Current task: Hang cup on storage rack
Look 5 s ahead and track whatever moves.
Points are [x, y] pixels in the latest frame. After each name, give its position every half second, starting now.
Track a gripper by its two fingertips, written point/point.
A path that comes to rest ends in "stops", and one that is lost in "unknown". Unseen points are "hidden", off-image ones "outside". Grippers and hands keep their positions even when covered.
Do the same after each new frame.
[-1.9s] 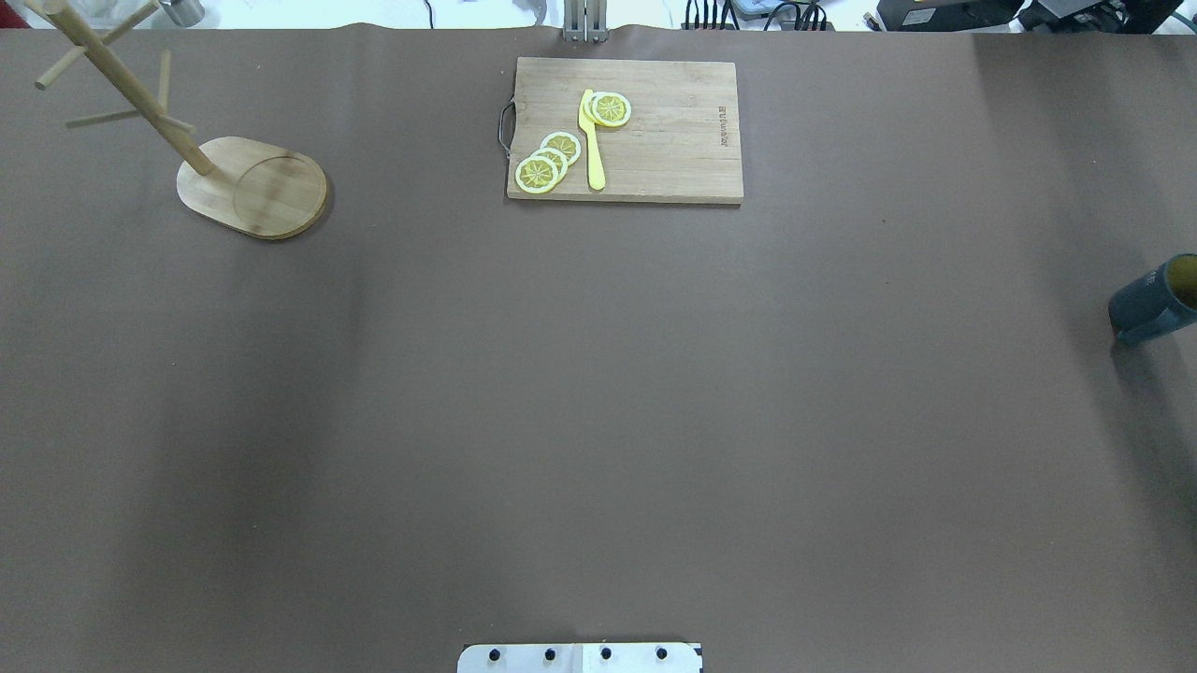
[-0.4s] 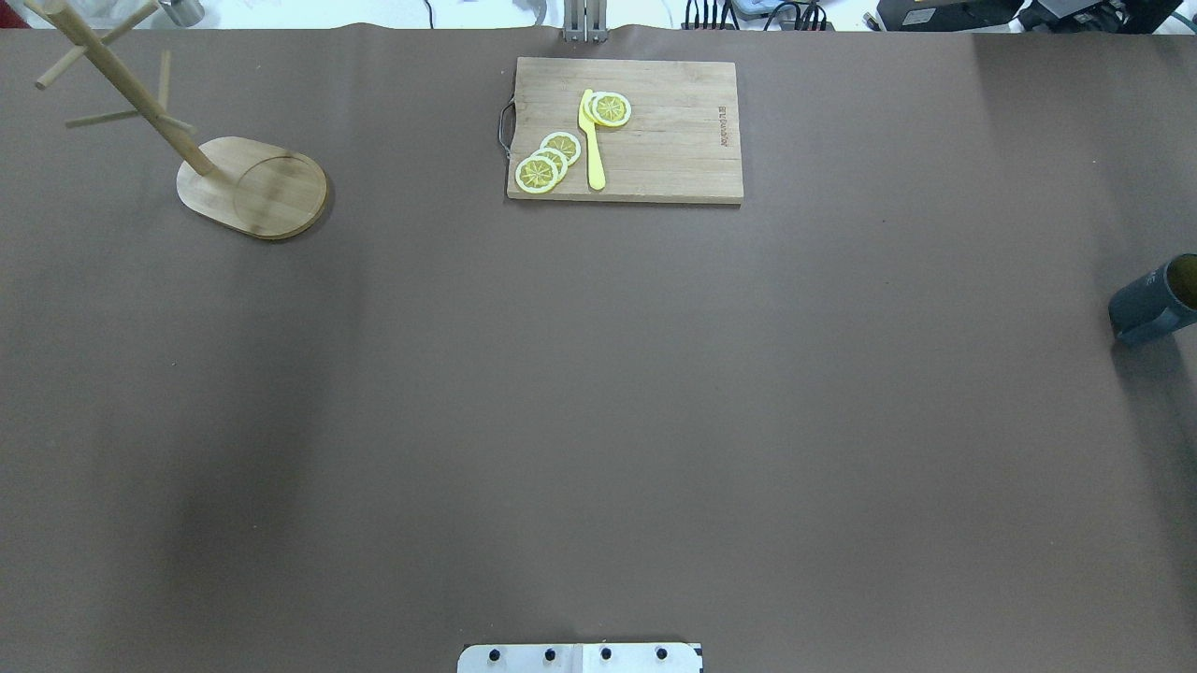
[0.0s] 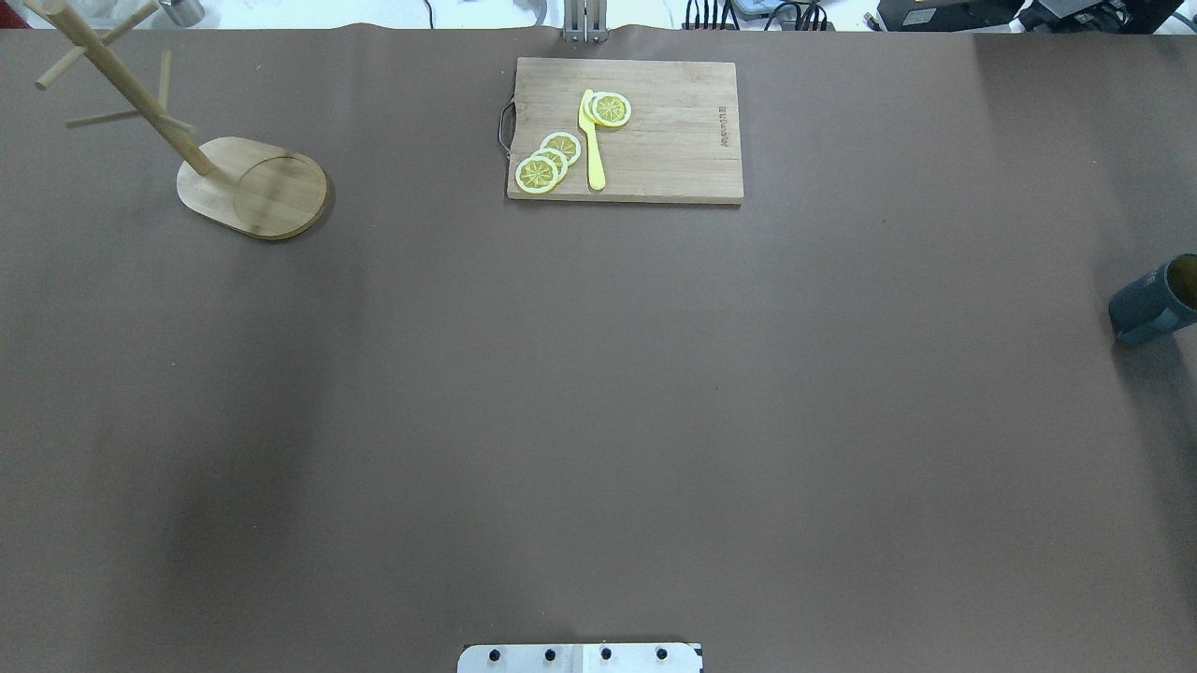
blue mug with yellow interior: [1158, 299] [1158, 299] [1158, 299] [1158, 299] [1101, 253] [905, 257] [672, 292] [562, 310] [551, 323] stops
robot's left gripper: outside outside outside outside outside outside outside outside outside outside [24, 201]/[80, 189]
robot's right gripper: outside outside [1186, 292]/outside [1180, 293]/outside [1150, 256]/[1152, 256] [966, 251]/[969, 251] [703, 293]/[706, 294] [596, 317]/[599, 318] [575, 317]/[599, 324] [576, 283]/[648, 307] [741, 244]/[813, 263]

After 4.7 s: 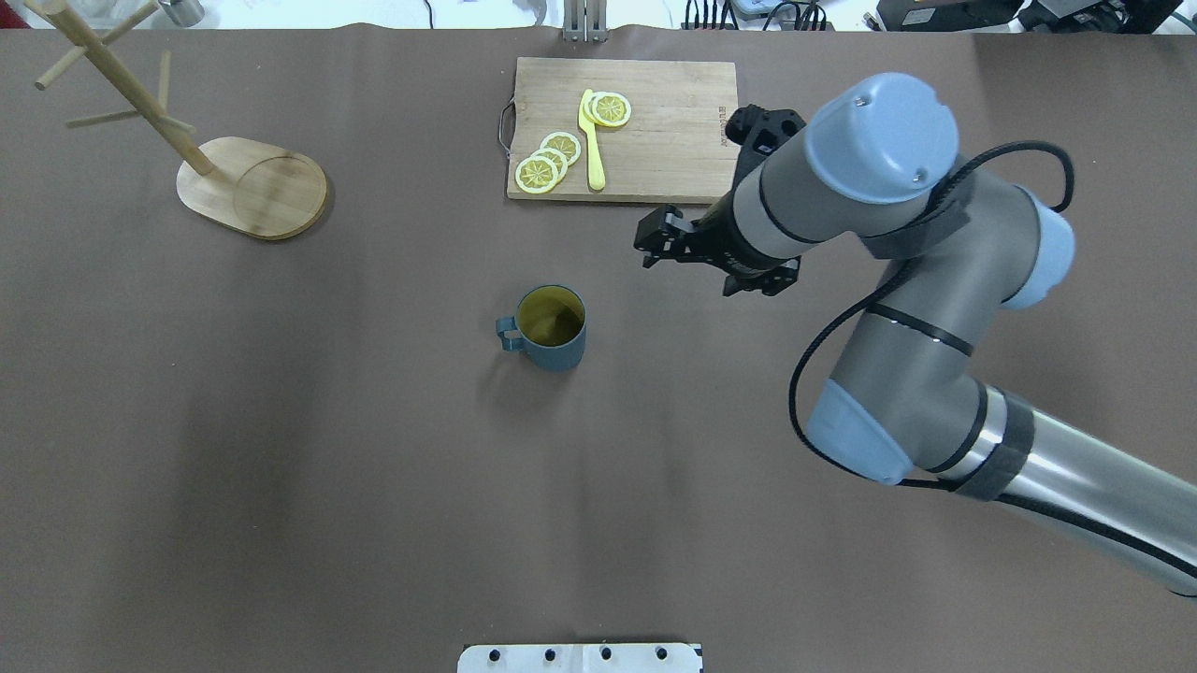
robot's left gripper: outside [129, 198]/[186, 178] [318, 209]/[376, 191] [352, 205]/[407, 218] [370, 209]/[420, 247] [410, 246]/[445, 301] [440, 272]/[467, 327] [462, 279]/[487, 329] [483, 306]/[504, 351] [498, 318]/[510, 342] [505, 319]/[514, 337]
robot's right gripper: [631, 263]/[704, 289] [817, 233]/[889, 247] [942, 216]/[1013, 222] [984, 211]/[1056, 214] [1012, 214]/[1083, 215] [1021, 221]/[1089, 220] [1035, 217]/[1100, 217] stops

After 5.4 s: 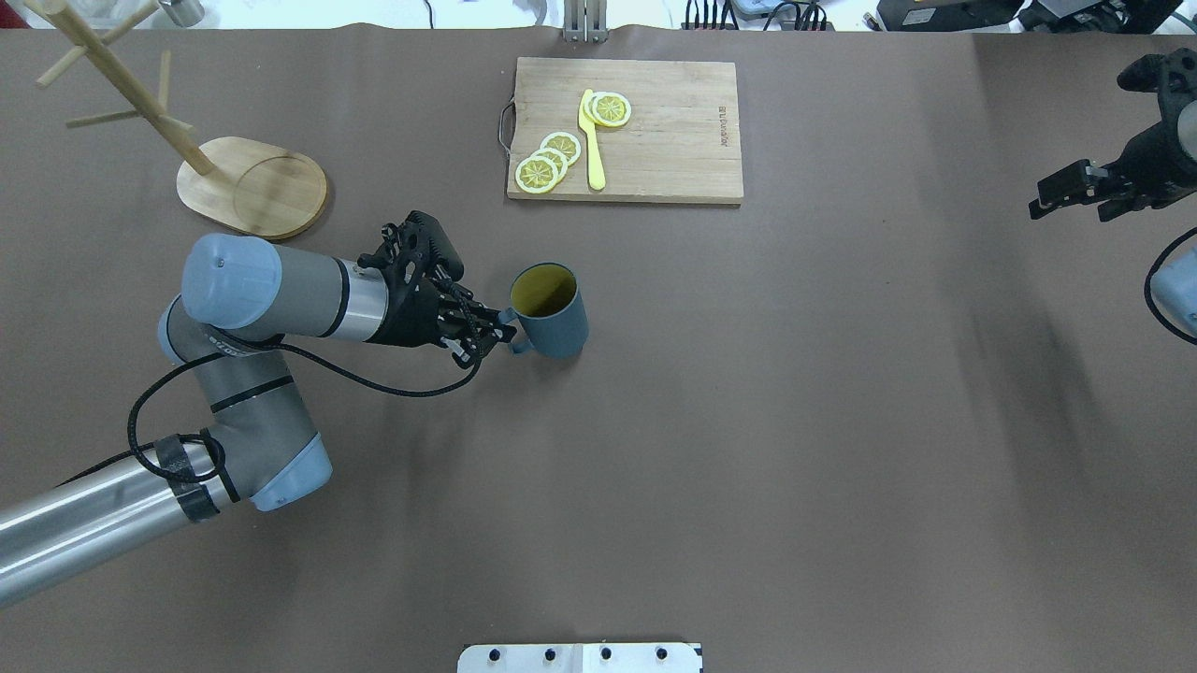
blue mug with yellow interior: [548, 310] [489, 223] [386, 143] [315, 101] [243, 59] [222, 17] [197, 5] [184, 7] [176, 15] [166, 27] [159, 36]
robot's left gripper: [505, 315]/[512, 326] [454, 250]/[463, 257] [348, 179]/[356, 178] [265, 133]/[268, 124] [222, 103]/[217, 88] [211, 49]/[200, 31] [190, 15]/outside [173, 15]/outside [163, 31]/[147, 14] [152, 45]/[135, 27] [159, 76]/[98, 16]

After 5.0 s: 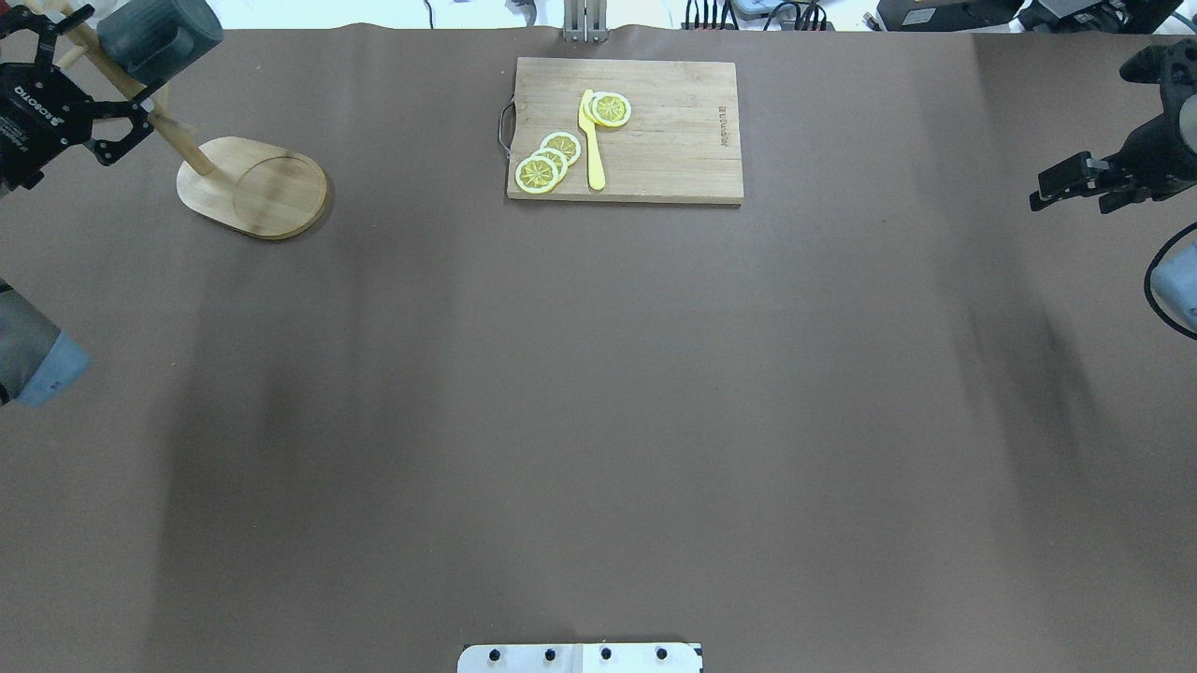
robot's left gripper: [159, 74]/[101, 17] [112, 123]/[32, 48] [73, 183]/[21, 119] [8, 167]/[15, 142] outside outside outside outside outside outside outside
robot's right gripper: [1035, 205]/[1099, 207] [1034, 204]/[1099, 206] [1034, 205]/[1099, 207] [1035, 200]/[1100, 201] [1039, 195]/[1105, 194] [1042, 194]/[1108, 192] [1044, 195]/[1110, 194] [1047, 197]/[1112, 197] [1132, 178]/[1194, 187] outside outside

